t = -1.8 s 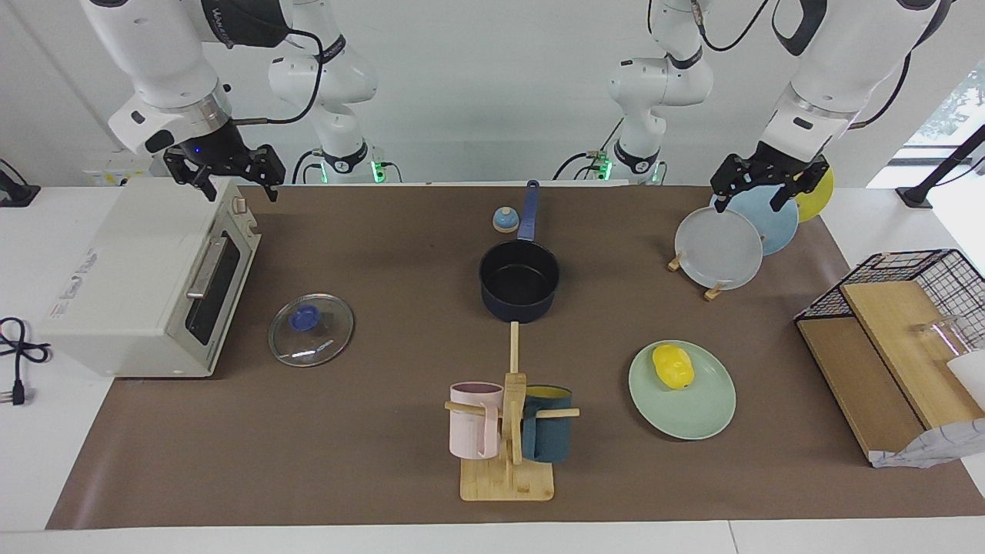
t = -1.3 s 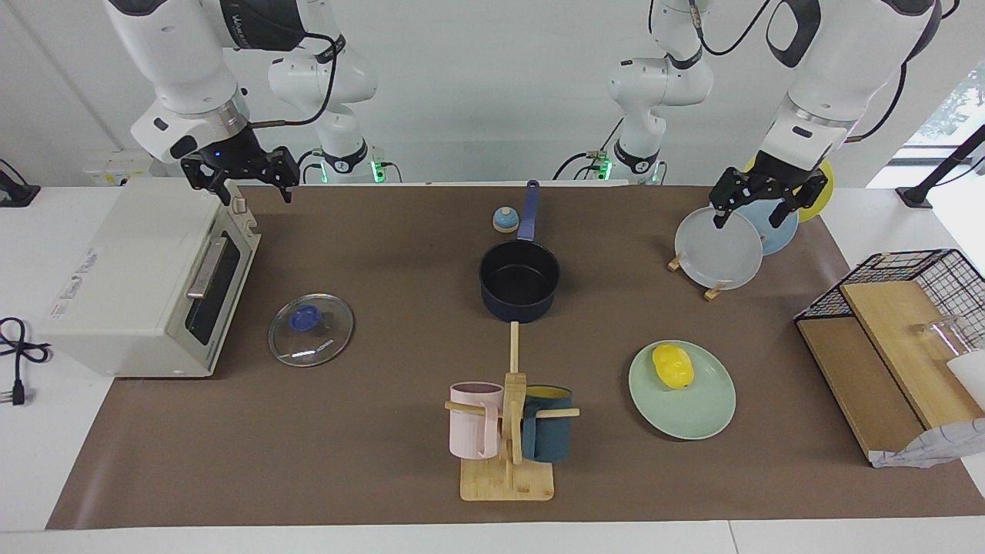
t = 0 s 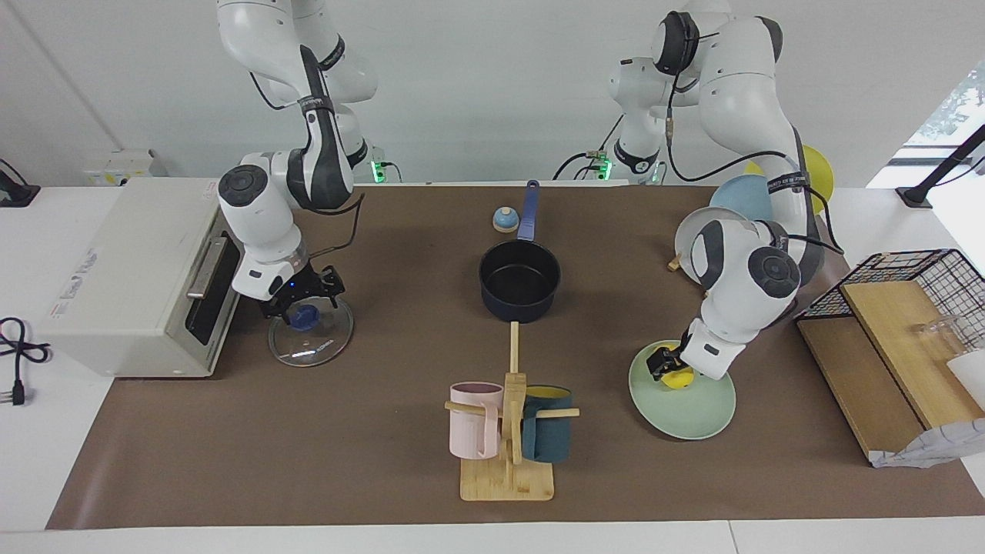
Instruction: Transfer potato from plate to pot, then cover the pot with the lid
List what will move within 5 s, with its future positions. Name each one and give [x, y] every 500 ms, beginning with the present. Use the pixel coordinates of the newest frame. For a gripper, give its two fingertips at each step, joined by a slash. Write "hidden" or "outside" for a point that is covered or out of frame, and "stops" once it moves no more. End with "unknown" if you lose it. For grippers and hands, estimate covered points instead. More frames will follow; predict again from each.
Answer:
yellow potato: [674, 368] [674, 368] [678, 369] [684, 328] [636, 265] [542, 241] [522, 255] [518, 269] stops
glass lid with blue knob: [311, 329] [308, 331] [306, 331] [311, 327] [305, 302] [291, 257] [294, 247] [295, 246] [295, 247] [296, 251] [326, 255]
robot's left gripper: [659, 378]/[701, 372] [658, 377]/[699, 370] [665, 377]/[693, 372] [673, 355]/[703, 351] [627, 261]/[659, 257] [521, 248]/[551, 248] [507, 262]/[535, 265] [503, 279]/[529, 283] [504, 281]/[530, 285] [499, 278]/[537, 285] [525, 259]/[569, 263]
robot's right gripper: [290, 321]/[333, 306] [276, 327]/[319, 316] [279, 326]/[320, 317] [290, 324]/[319, 317] [285, 304]/[317, 294] [267, 247]/[304, 236] [271, 238]/[307, 228] [272, 238]/[308, 229] [272, 238]/[308, 229] [272, 242]/[308, 232] [278, 250]/[314, 240]

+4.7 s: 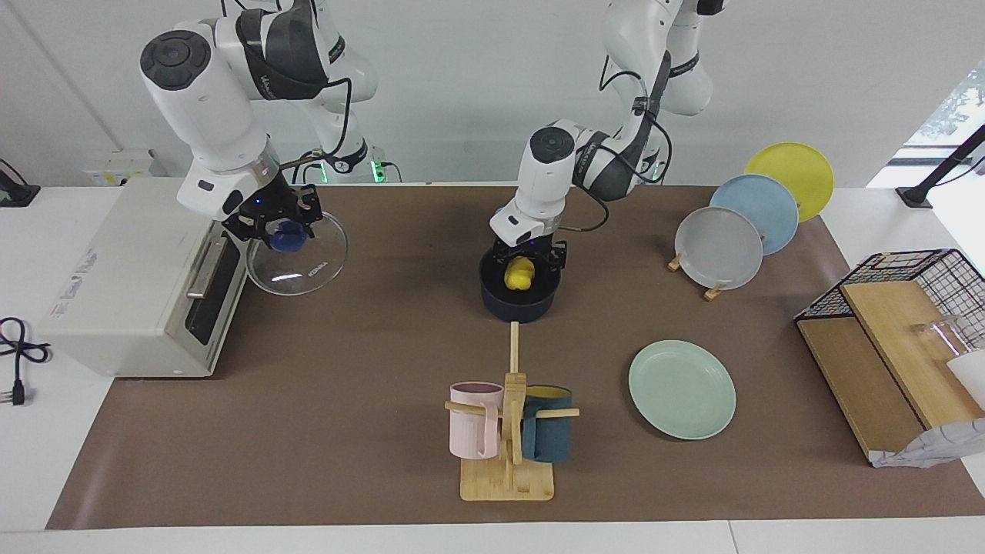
glass lid with blue knob: [297, 252] [343, 257] [479, 265] [499, 268] [516, 271] stops
robot's left gripper: [505, 271]/[544, 277] [546, 252]/[592, 254] [655, 228]/[706, 230] [722, 233]/[773, 234] [728, 215]/[781, 216] [731, 194]/[784, 195] [737, 201]/[790, 201] [737, 207]/[789, 207] [738, 208]/[791, 208] [746, 208]/[799, 207] [747, 208]/[800, 207]
robot's right gripper: [273, 245]/[309, 235] [316, 249]/[351, 241] [455, 252]/[487, 247] [500, 260]/[530, 256] [499, 263]/[528, 259] [507, 261]/[535, 257] [506, 262]/[534, 258] [506, 265]/[534, 260] [505, 265]/[534, 260] [505, 265]/[533, 260] [495, 264]/[537, 258]

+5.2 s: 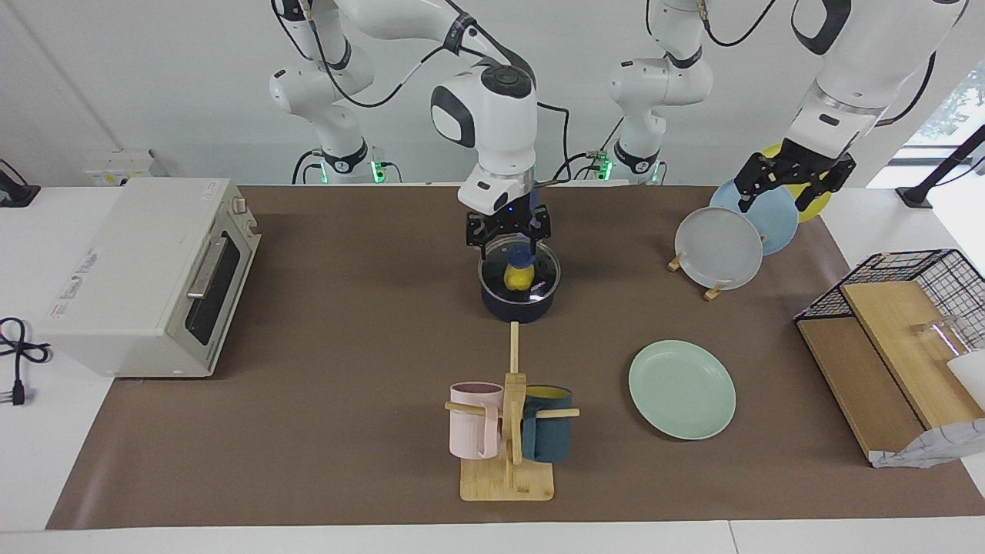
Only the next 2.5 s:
robot's right gripper: [484, 258]/[530, 254] [389, 226]/[442, 226] [280, 184]/[337, 183] [252, 194]/[308, 194] [245, 199]/[302, 198] [219, 198]/[276, 200]

